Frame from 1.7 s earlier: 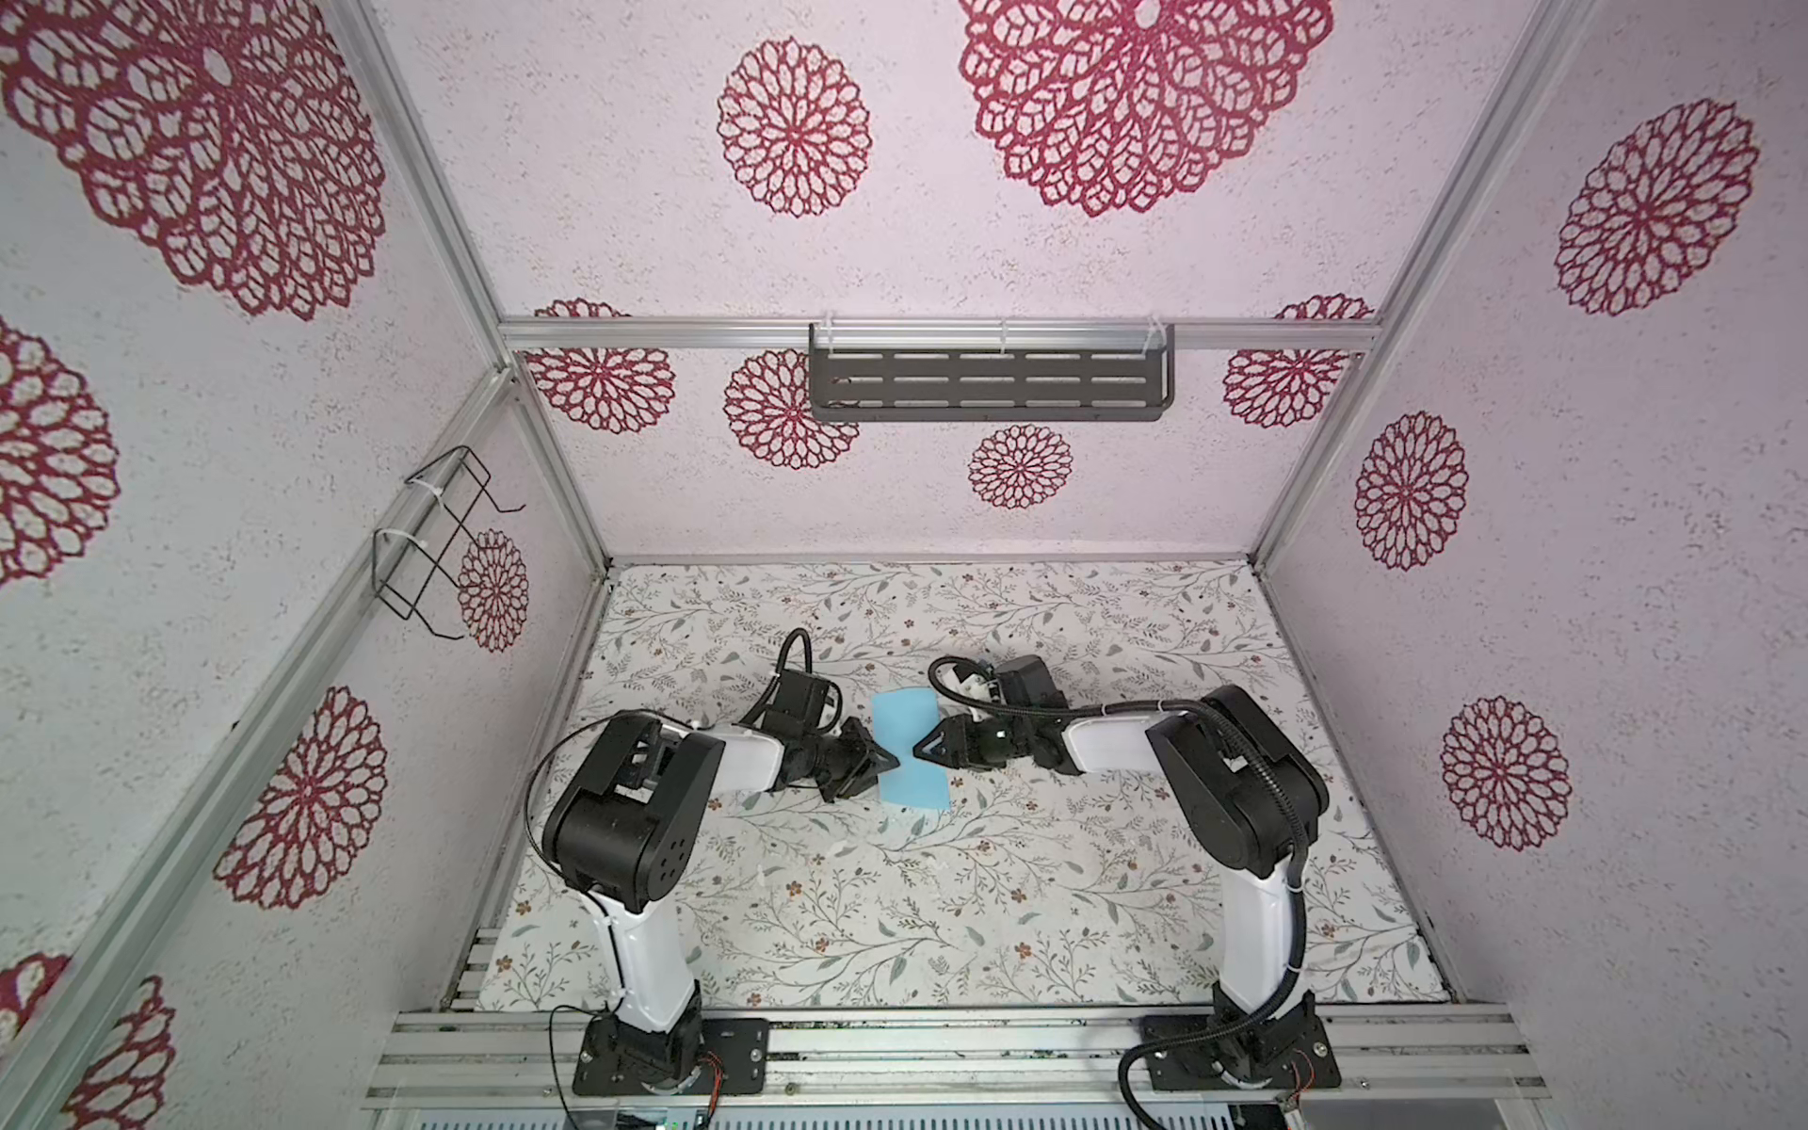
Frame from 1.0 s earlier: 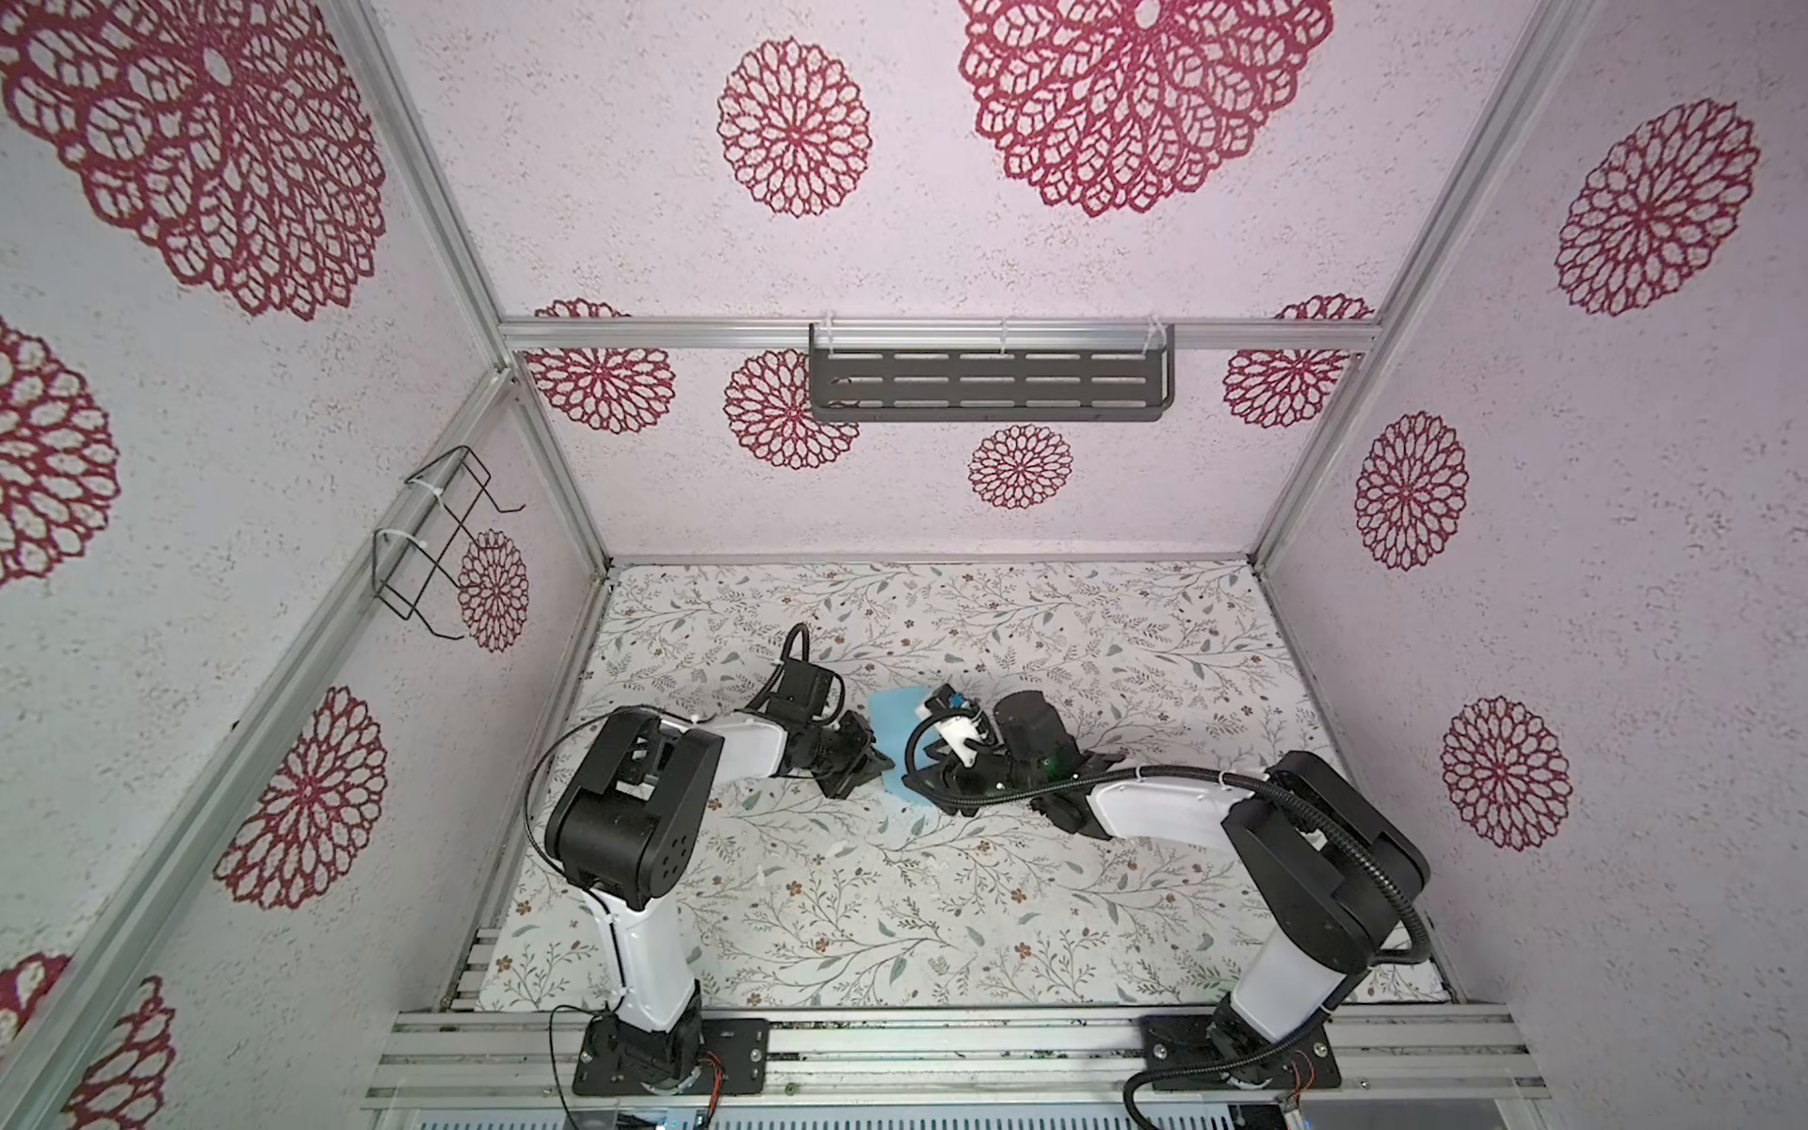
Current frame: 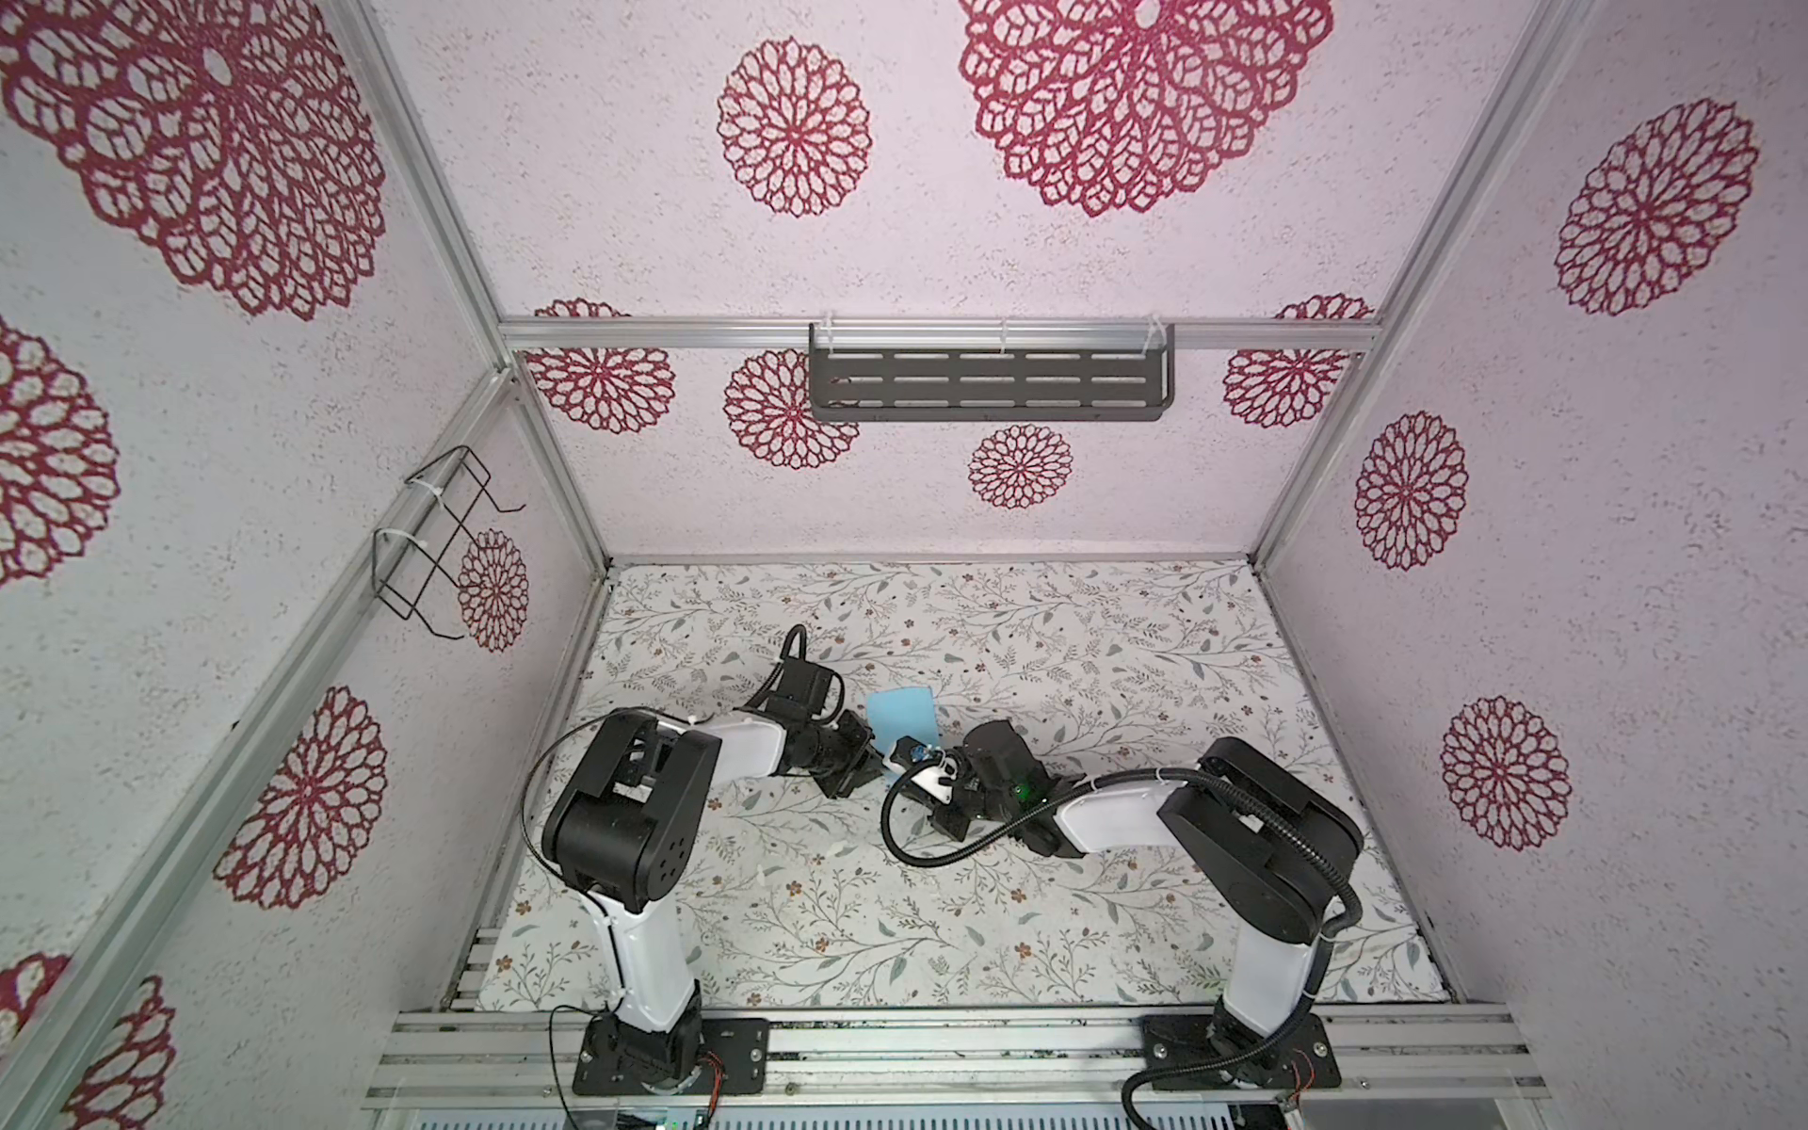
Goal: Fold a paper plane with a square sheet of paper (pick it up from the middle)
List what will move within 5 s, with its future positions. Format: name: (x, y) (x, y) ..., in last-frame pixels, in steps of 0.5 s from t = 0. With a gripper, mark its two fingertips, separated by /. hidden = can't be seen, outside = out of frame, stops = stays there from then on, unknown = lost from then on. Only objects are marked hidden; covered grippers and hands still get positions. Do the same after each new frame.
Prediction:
robot's left gripper: (889, 768)/(892, 763) (846, 738)/(869, 715) (871, 740)/(886, 730) (871, 754)/(876, 751) (872, 754)/(874, 753) (872, 754)/(874, 753) (873, 754)/(874, 754) (873, 754)/(874, 754) (877, 752)/(882, 750) (875, 756)/(880, 753) (878, 787)/(880, 784)

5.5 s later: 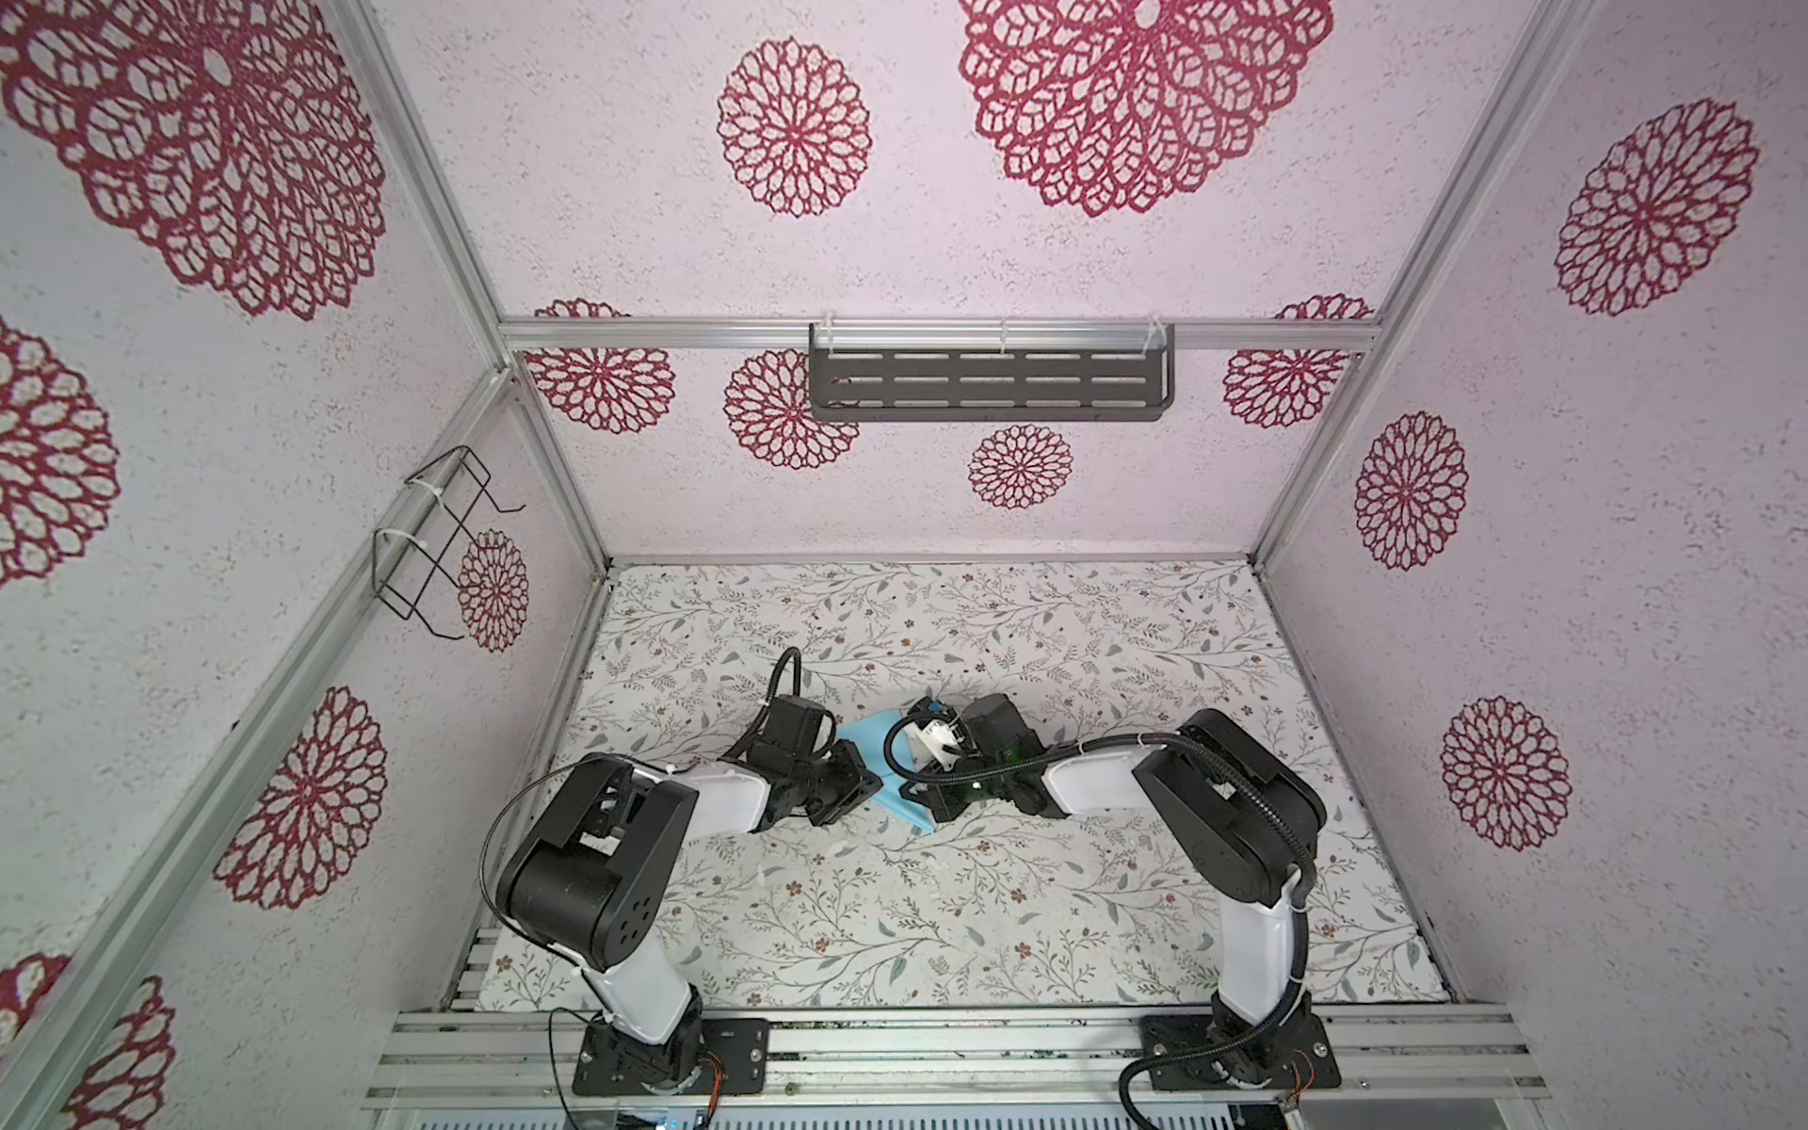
robot's left gripper: (880, 786)/(882, 783) (881, 787)/(883, 785) (878, 784)/(883, 779) (872, 746)/(876, 743) (866, 764)/(867, 763) (866, 764)/(867, 763) (866, 763)/(867, 762) (868, 755)/(872, 752) (883, 765)/(889, 760) (885, 774)/(888, 772) (878, 787)/(880, 786)

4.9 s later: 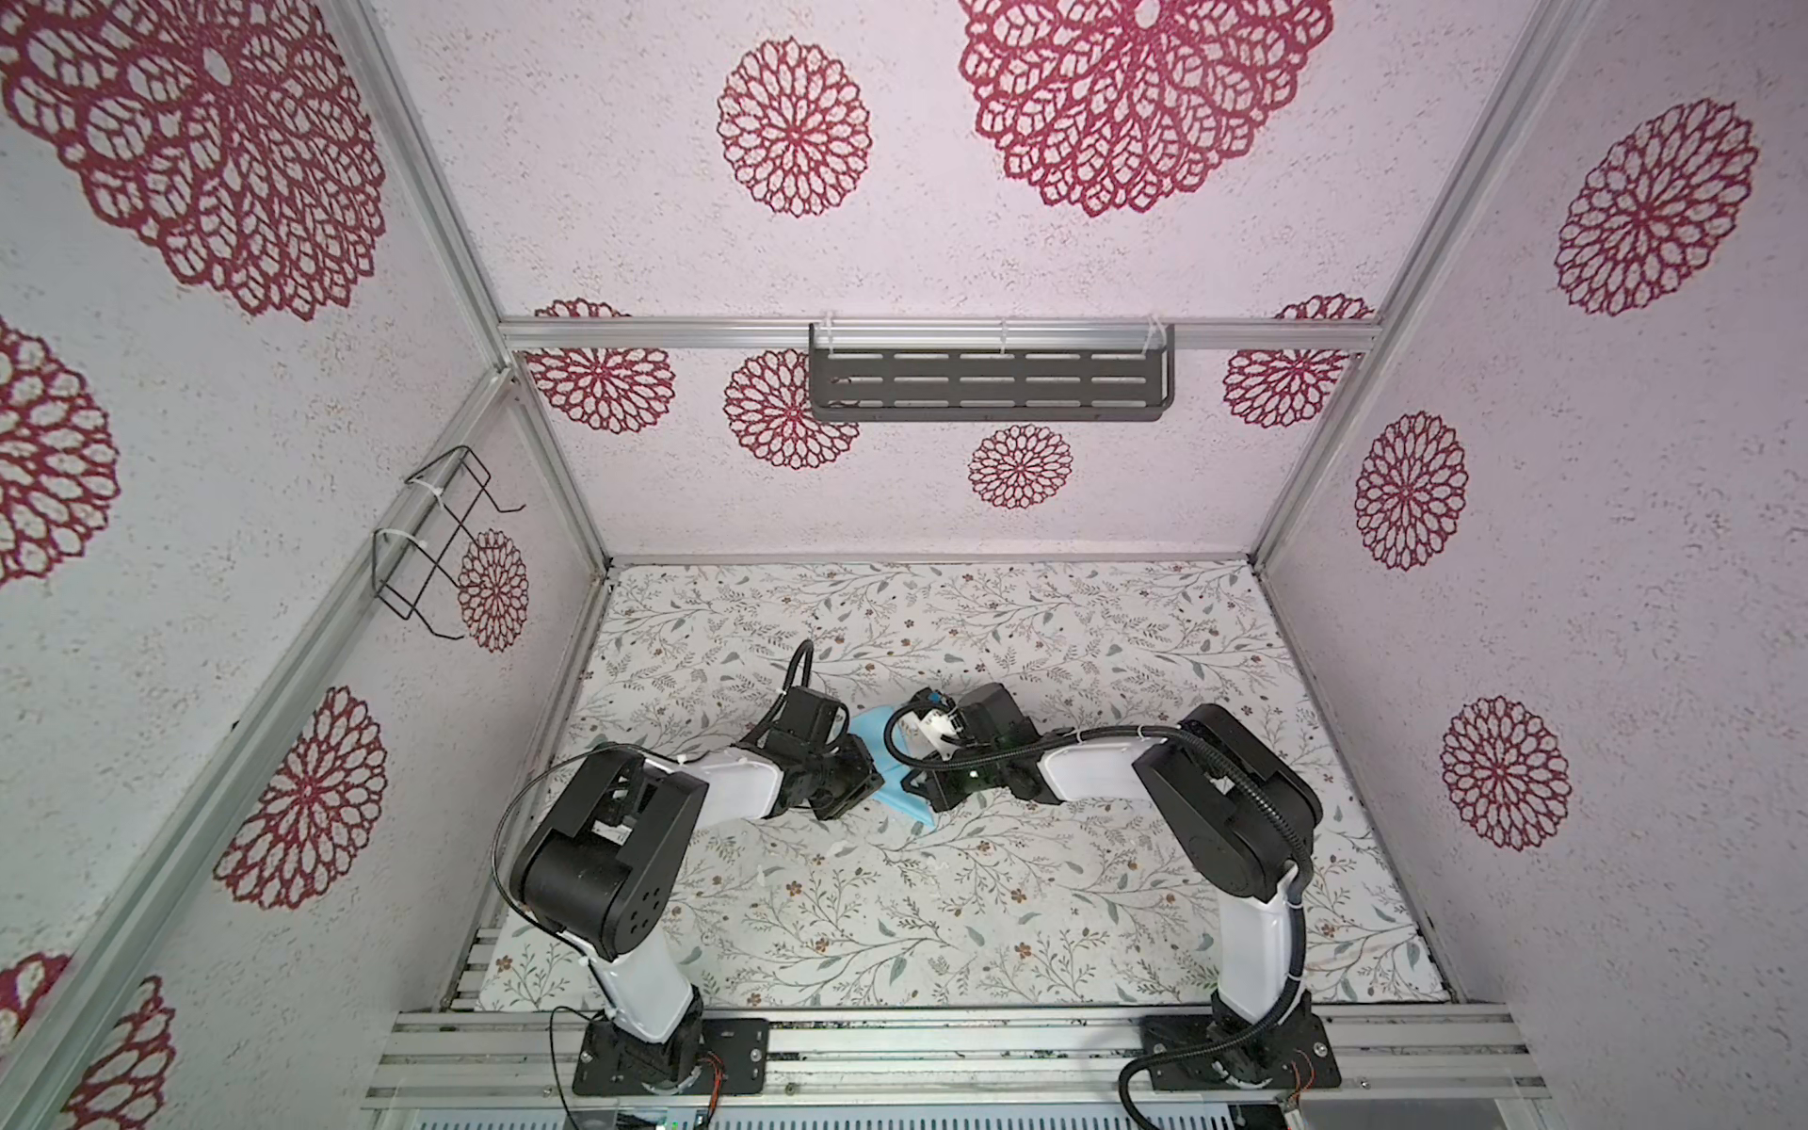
robot's right gripper: (904, 786)/(906, 785) (903, 785)/(905, 783) (920, 746)/(933, 745) (891, 796)/(893, 796) (898, 805)/(899, 805) (903, 806)/(905, 807) (919, 809)/(922, 810) (937, 818)/(943, 818) (908, 798)/(914, 798) stops

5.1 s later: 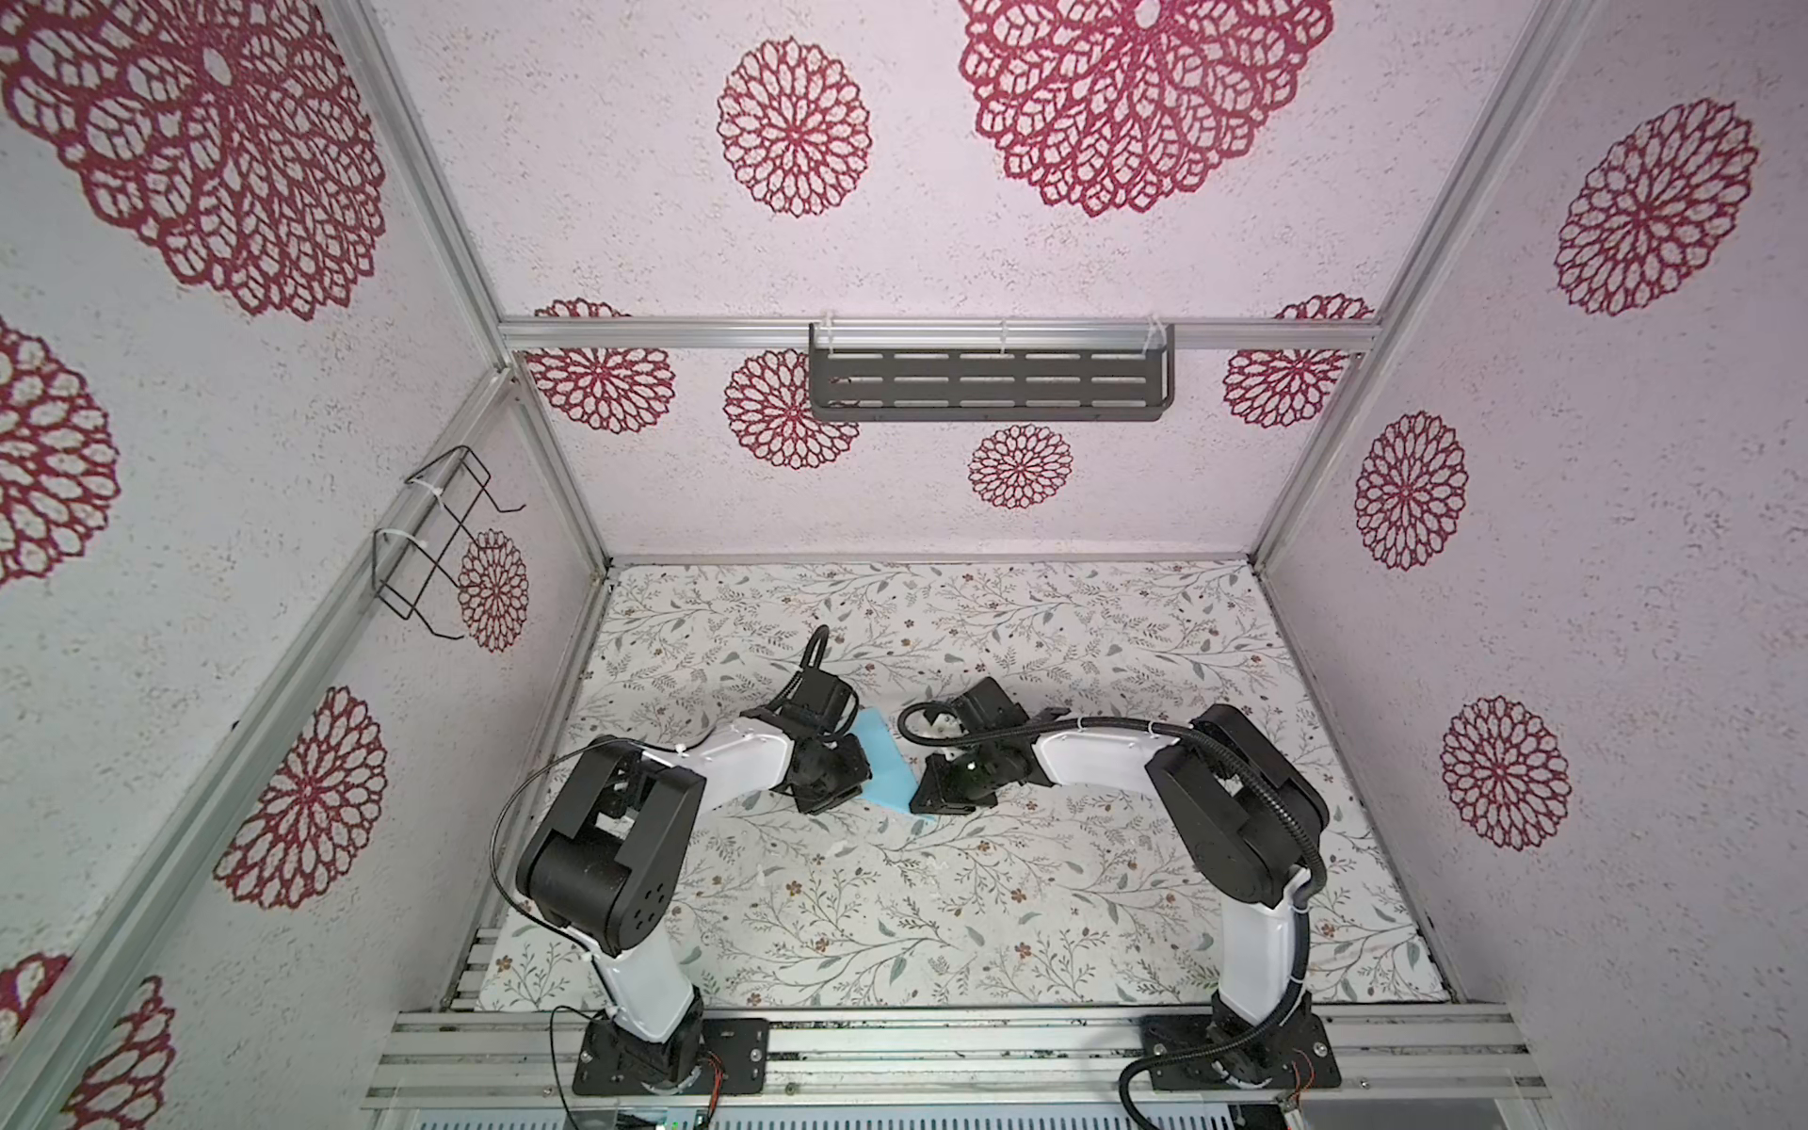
robot's right gripper: (912, 809)/(918, 809) (912, 809)/(918, 809) (912, 809)/(918, 809) (912, 809)/(918, 810) (912, 808)/(919, 809) (912, 807)/(917, 807) (885, 796)/(886, 796) (871, 799)/(873, 799) (885, 807)/(887, 807) (909, 811)/(912, 812) (933, 816)/(935, 817)

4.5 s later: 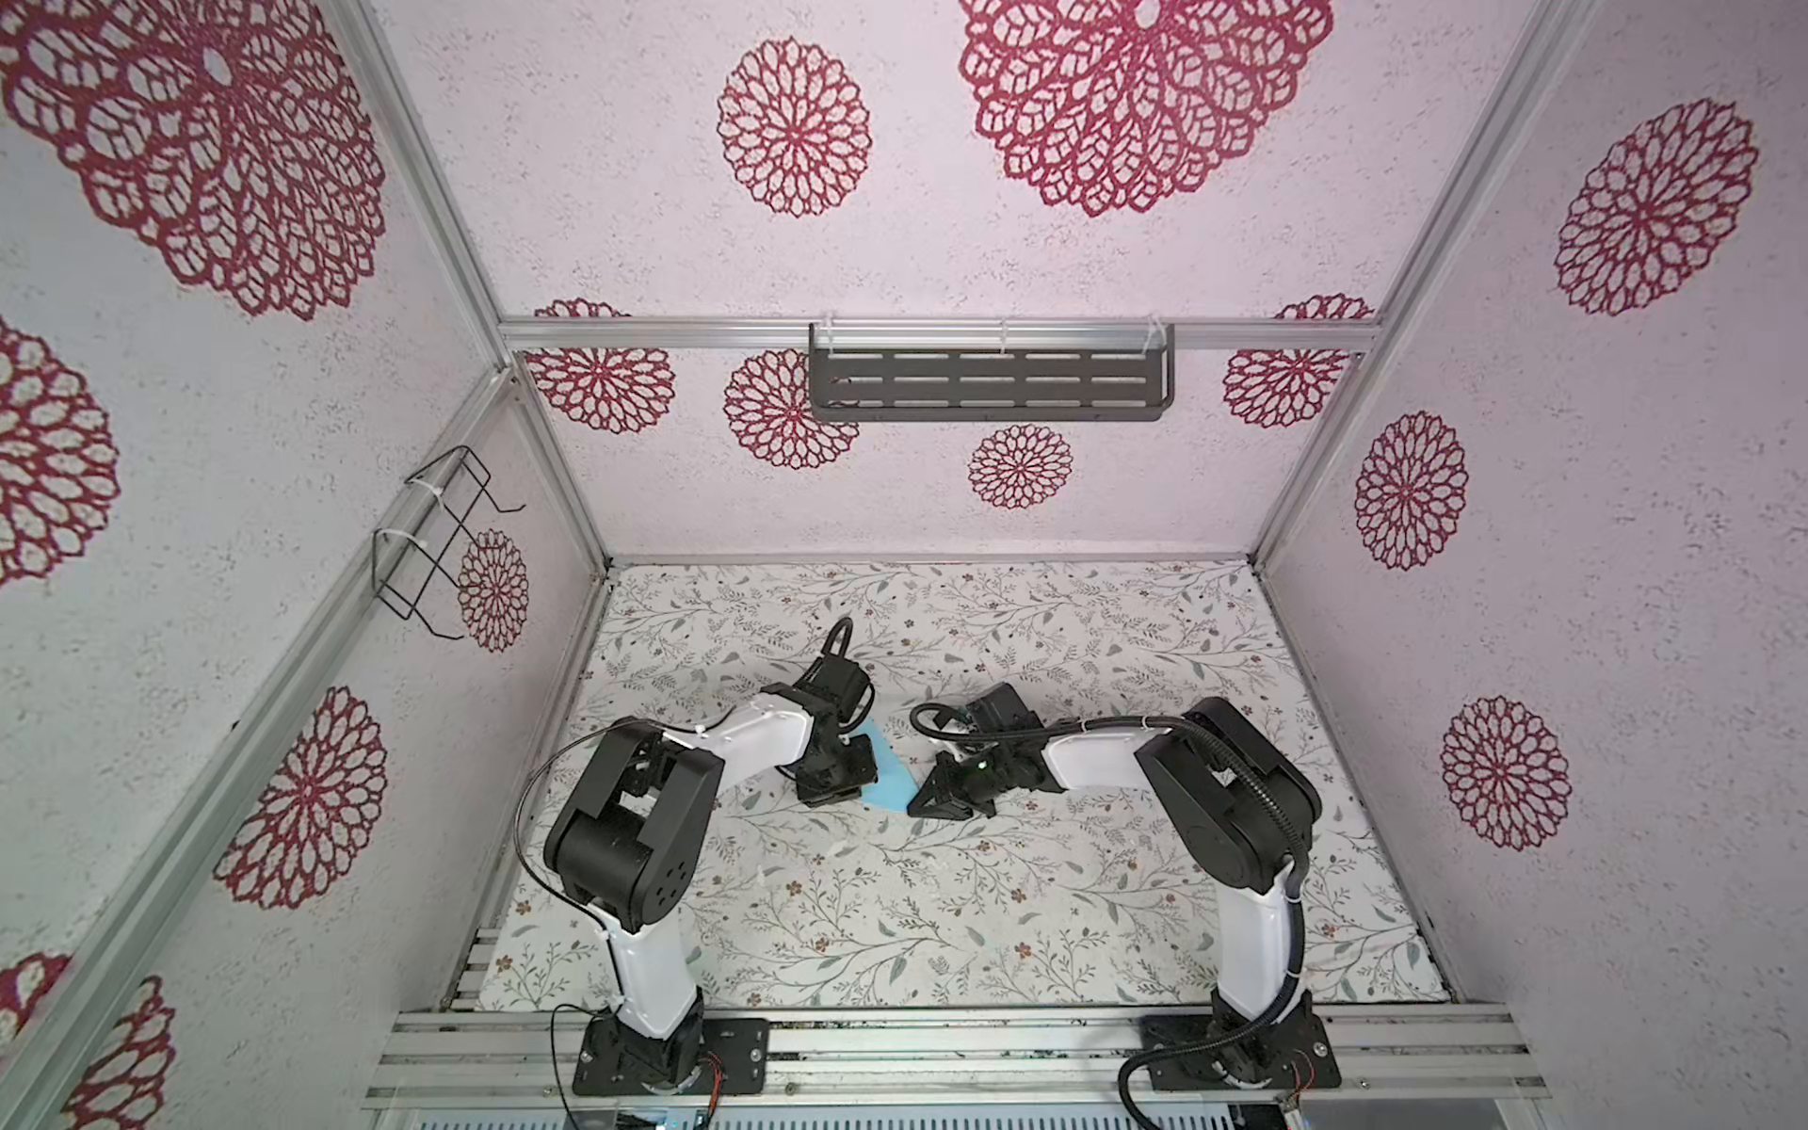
robot's left gripper: (856, 796)/(857, 796) (856, 796)/(857, 795) (856, 795)/(857, 794) (857, 794)/(858, 794) (871, 795)/(879, 794) (856, 797)/(865, 797) (814, 772)/(837, 766) (792, 771)/(852, 744) (826, 793)/(874, 757) (829, 798)/(862, 761) (840, 795)/(866, 762)
robot's right gripper: (910, 812)/(913, 813) (934, 816)/(936, 817) (918, 788)/(923, 789) (910, 805)/(914, 806) (912, 804)/(916, 806) (912, 804)/(916, 806) (905, 783)/(916, 788) (934, 723)/(987, 710) (918, 750)/(953, 737) (900, 768)/(919, 760) (900, 765)/(918, 758)

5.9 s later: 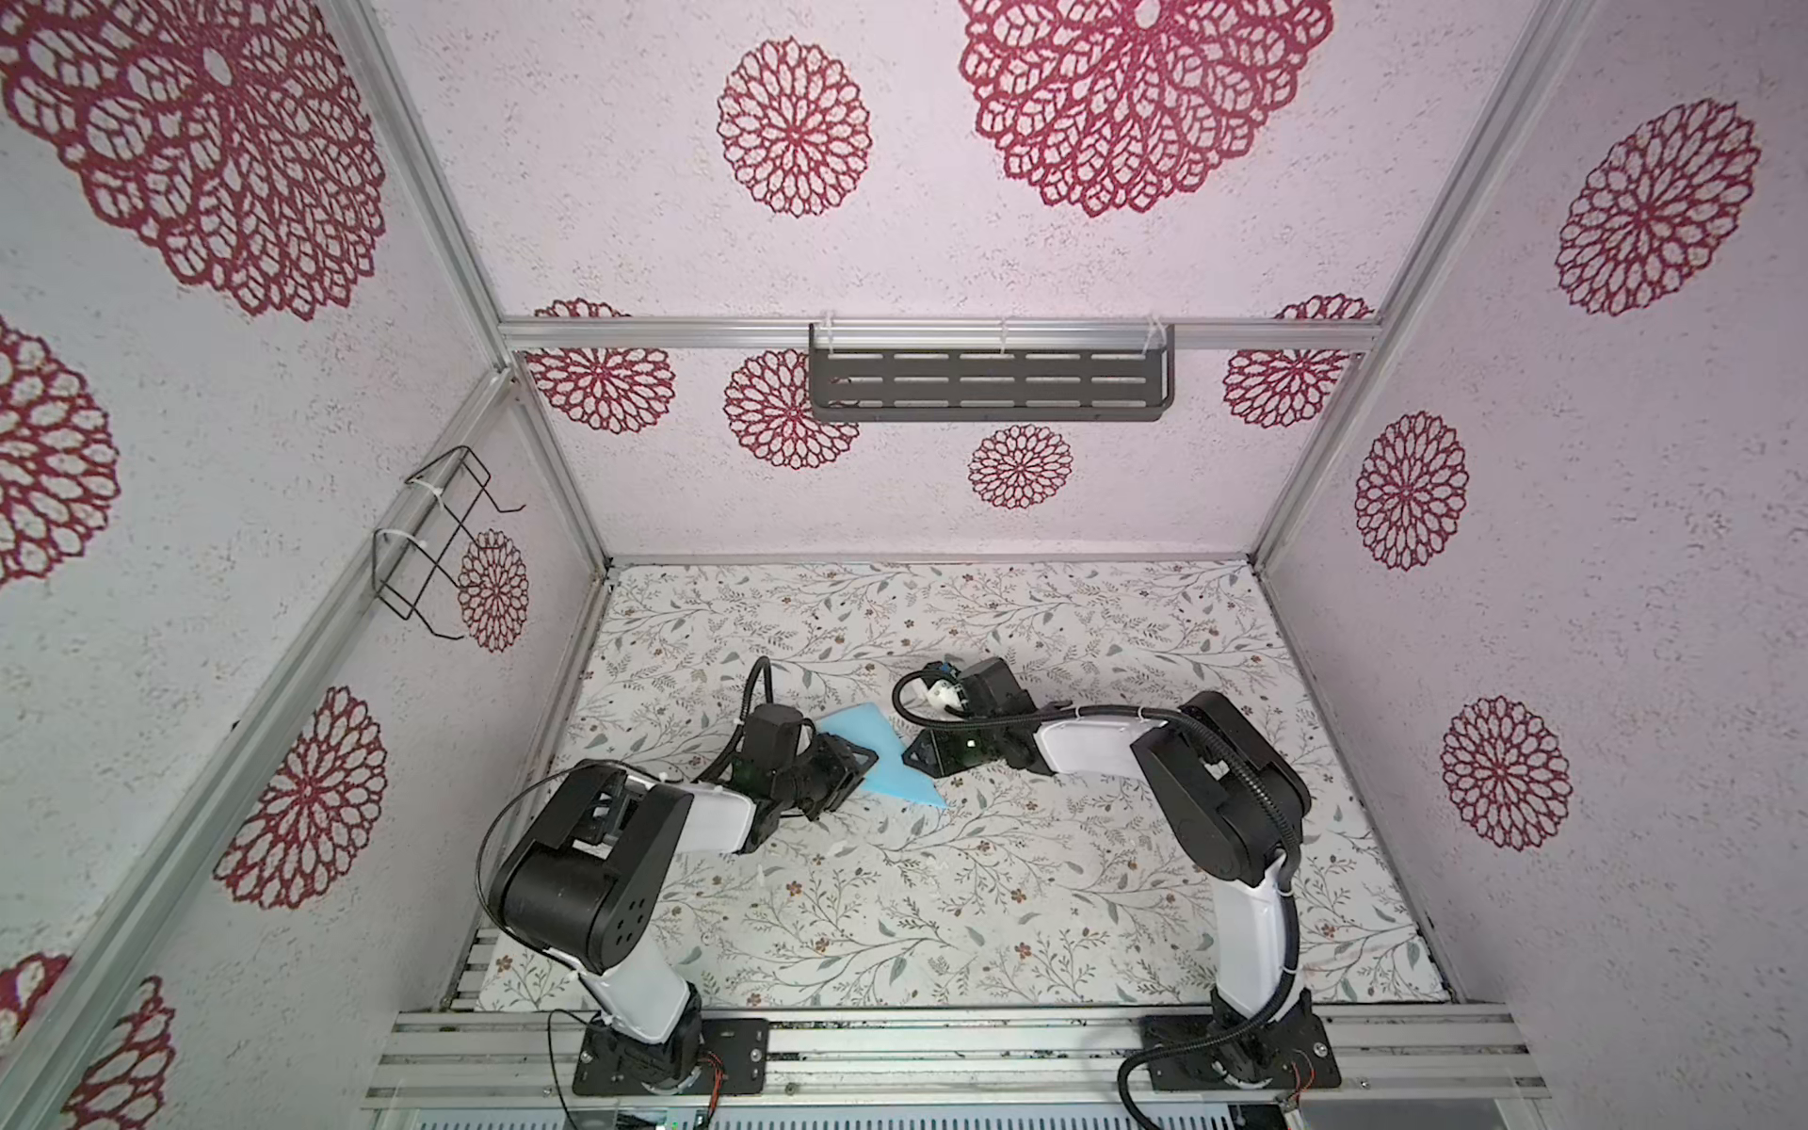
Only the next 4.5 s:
light blue paper sheet: (873, 760) (870, 760) (867, 760) (864, 760) (862, 762) (848, 770) (842, 773) stops
robot's left gripper: (864, 773)/(876, 756) (870, 762)/(872, 759) (866, 759)/(867, 756) (864, 765)/(866, 762) (862, 768)/(865, 763) (810, 749)/(824, 723) (800, 787)/(813, 763) (814, 791)/(827, 772) stops
robot's right gripper: (903, 761)/(913, 758) (918, 760)/(941, 752) (906, 791)/(922, 769) (888, 796)/(899, 777) (886, 788)/(893, 776) (880, 791)/(882, 789) (855, 787)/(856, 786) stops

